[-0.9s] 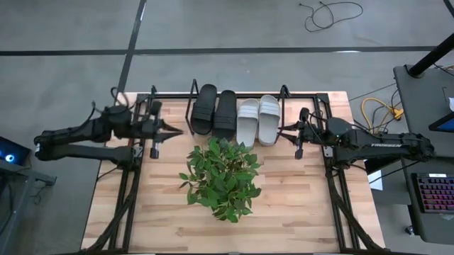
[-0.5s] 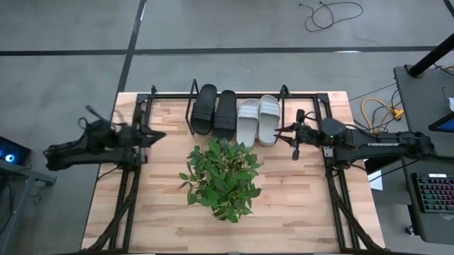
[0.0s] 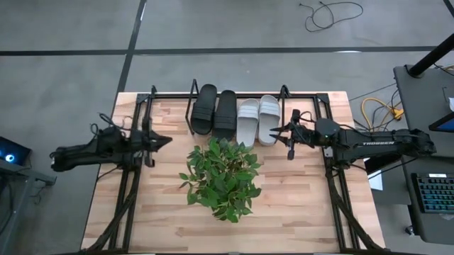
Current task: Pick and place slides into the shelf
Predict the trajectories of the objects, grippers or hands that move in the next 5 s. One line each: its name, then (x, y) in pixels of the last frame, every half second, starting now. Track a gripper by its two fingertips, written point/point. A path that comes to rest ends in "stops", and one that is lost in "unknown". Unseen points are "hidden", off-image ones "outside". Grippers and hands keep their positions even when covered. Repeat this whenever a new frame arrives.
robot's left gripper: (174, 140)/(174, 140) (177, 149)/(177, 149) (178, 152)/(178, 152) (178, 152)/(178, 152) (178, 151)/(178, 151) (178, 157)/(178, 157) stops
robot's right gripper: (269, 134)/(269, 130) (269, 134)/(270, 131) (277, 149)/(277, 148) (289, 155)/(289, 155) (290, 149)/(290, 149) (287, 148)/(287, 148) stops

